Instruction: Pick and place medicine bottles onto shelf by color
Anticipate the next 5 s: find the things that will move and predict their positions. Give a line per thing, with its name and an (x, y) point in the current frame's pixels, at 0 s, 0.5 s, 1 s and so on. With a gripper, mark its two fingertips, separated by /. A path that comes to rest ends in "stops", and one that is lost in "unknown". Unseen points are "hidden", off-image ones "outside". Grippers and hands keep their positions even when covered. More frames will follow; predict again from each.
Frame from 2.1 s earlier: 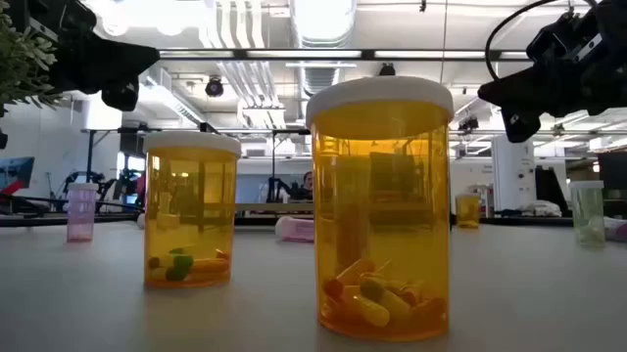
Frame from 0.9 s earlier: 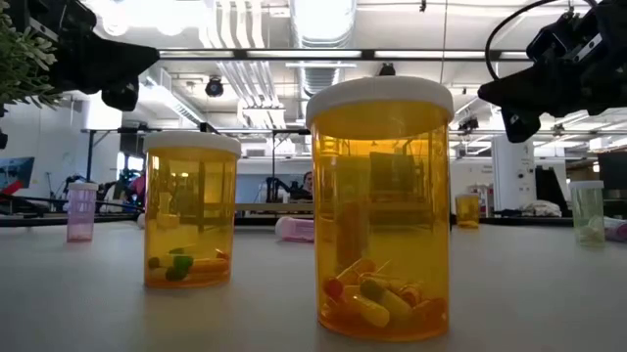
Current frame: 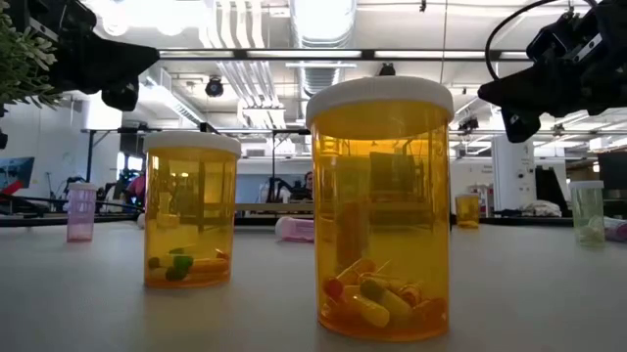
robot's right gripper: (475, 111)/(475, 111) (475, 111)/(475, 111) (472, 97)/(472, 97) (459, 59)/(459, 59) (458, 3)/(458, 3) outside (447, 29)/(447, 29) (444, 28)/(444, 28) (464, 69)/(464, 69) (487, 115)/(487, 115) (487, 142)/(487, 142)

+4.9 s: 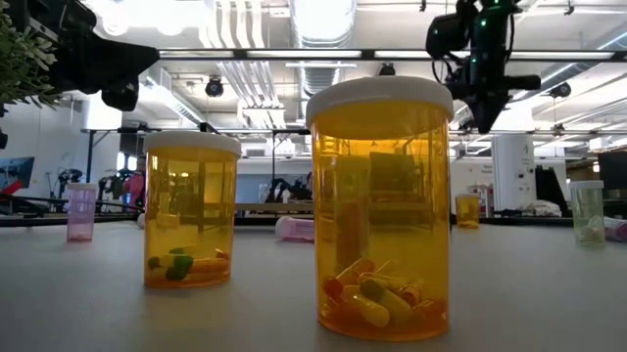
robot's right gripper: (485, 138)/(485, 138) (487, 147)/(487, 147) (492, 136)/(492, 136) (490, 131)/(490, 131) (476, 136)/(476, 136) (477, 157)/(483, 158) (464, 160)/(468, 162) (465, 167)/(470, 169) (464, 189)/(470, 193) (456, 194)/(462, 198) (453, 193)/(461, 196)

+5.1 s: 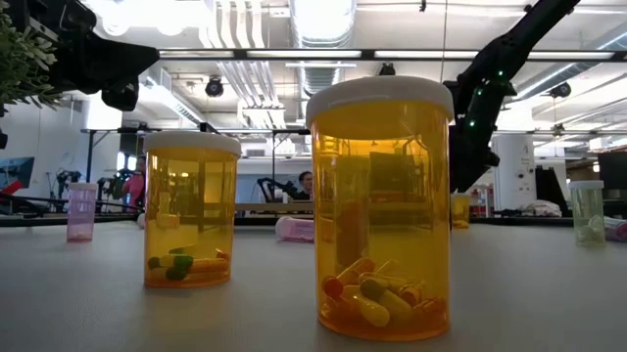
small orange pill bottle: (459, 211) (455, 211) (458, 216) (458, 216) (458, 216) (458, 216) (457, 217) (463, 198) (470, 180) (456, 129) (424, 83)
robot's right gripper: (452, 198)/(461, 201) (448, 199)/(457, 202) (447, 198)/(458, 201) (448, 196)/(466, 201) (447, 196)/(467, 202) (456, 210)/(477, 215) (451, 232)/(472, 237) (457, 223)/(475, 226) (467, 203)/(484, 206) (451, 125)/(464, 132) (415, 76)/(426, 85)

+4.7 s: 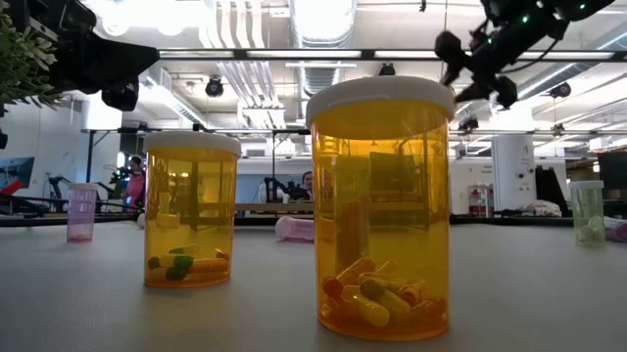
small orange pill bottle: (445, 100) (410, 71) (361, 75) hidden (316, 150) (319, 178) hidden hidden hidden hidden hidden
robot's right gripper: (434, 99)/(446, 107) (400, 62)/(413, 70) (350, 68)/(365, 72) (316, 103)/(332, 107) (307, 138)/(323, 141) (310, 163)/(326, 165) (315, 170)/(331, 172) (315, 172)/(331, 171) (312, 177)/(328, 176) (308, 179)/(330, 178) (300, 180)/(331, 179)

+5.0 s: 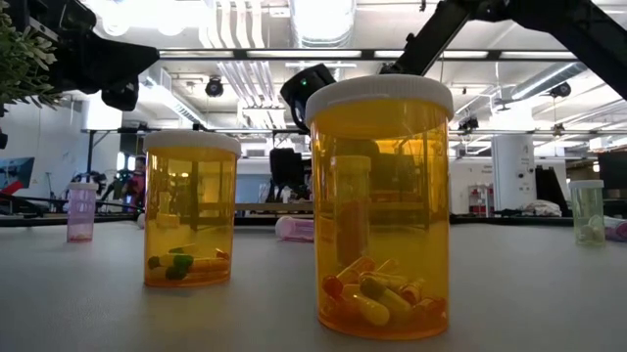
small orange pill bottle: hidden (332, 164) (340, 161) (347, 157) (341, 163) (332, 171) (327, 181) (333, 190) (333, 190) (351, 190) (365, 191)
robot's right gripper: (300, 180)/(331, 179) (306, 159)/(337, 156) (314, 142)/(342, 148) (323, 143)/(342, 147) (320, 155)/(335, 159) (312, 165)/(327, 168) (314, 168)/(330, 170) (316, 178)/(331, 180) (317, 178)/(327, 179) (340, 183)/(349, 183) (360, 184)/(366, 185)

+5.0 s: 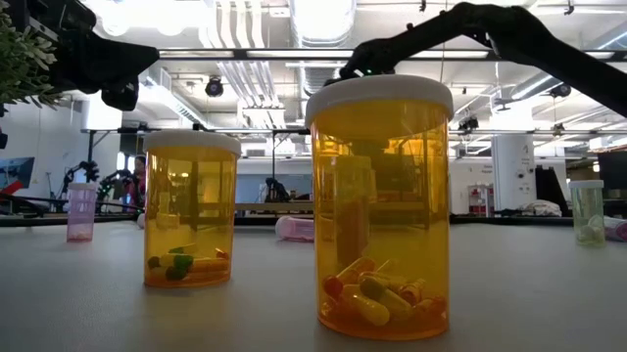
robot's right gripper: (360, 184)/(366, 185) (363, 185)/(365, 186) (371, 186)/(372, 188) (374, 186)/(375, 188) (376, 186)/(378, 188) (375, 186)/(379, 189) (372, 165)/(378, 168) (371, 115)/(380, 118) (423, 75)/(438, 79) (486, 95)/(522, 99) (540, 122)/(599, 115)

